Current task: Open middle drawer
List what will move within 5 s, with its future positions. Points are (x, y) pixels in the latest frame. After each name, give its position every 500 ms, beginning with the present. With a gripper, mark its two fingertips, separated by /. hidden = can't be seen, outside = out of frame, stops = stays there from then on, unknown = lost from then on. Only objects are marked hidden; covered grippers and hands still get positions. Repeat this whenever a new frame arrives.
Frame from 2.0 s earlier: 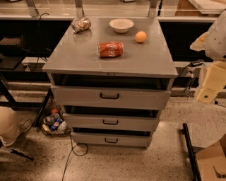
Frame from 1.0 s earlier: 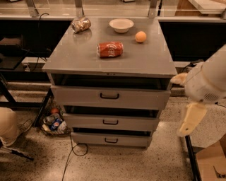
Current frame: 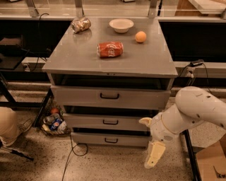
robot gripper: (139, 121)/(147, 167) (142, 120)/(146, 160) (144, 118)/(143, 153) (143, 119)/(140, 152) (141, 118)/(139, 151) (138, 116)/(137, 149) (135, 112)/(134, 145) (131, 112)/(130, 141) (129, 113)/(126, 136) (128, 116)/(127, 134) (128, 118)/(127, 132)

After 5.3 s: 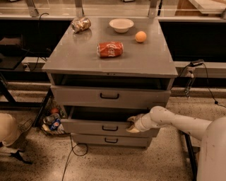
gray drawer with black handle: (111, 122) (110, 124) (110, 125) stops
robot gripper: (127, 119)/(127, 130) (128, 123)/(127, 134) (129, 127)/(128, 137) (129, 129)/(129, 139) (130, 130)/(129, 140) stops

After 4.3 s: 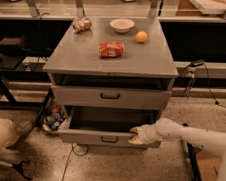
gray drawer with black handle: (110, 127) (110, 127) (110, 127) (110, 127) (110, 127) (110, 127) (110, 128) (110, 129) (110, 131) (110, 132) (110, 133)
robot gripper: (130, 130)/(129, 141) (130, 130)/(129, 141) (131, 128)/(130, 145) (133, 125)/(131, 152) (135, 121)/(133, 155) (135, 122)/(135, 156) (135, 127)/(135, 153) (135, 133)/(135, 149) (136, 138)/(136, 151) (137, 140)/(136, 152) (138, 143)/(137, 155)

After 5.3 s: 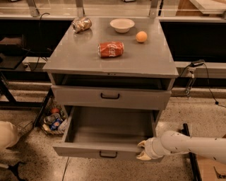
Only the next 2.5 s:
robot gripper: (138, 145)/(137, 157) (138, 145)/(137, 157) (138, 145)/(137, 157) (145, 137)/(144, 160) (153, 130)/(151, 163) (158, 124)/(156, 165)

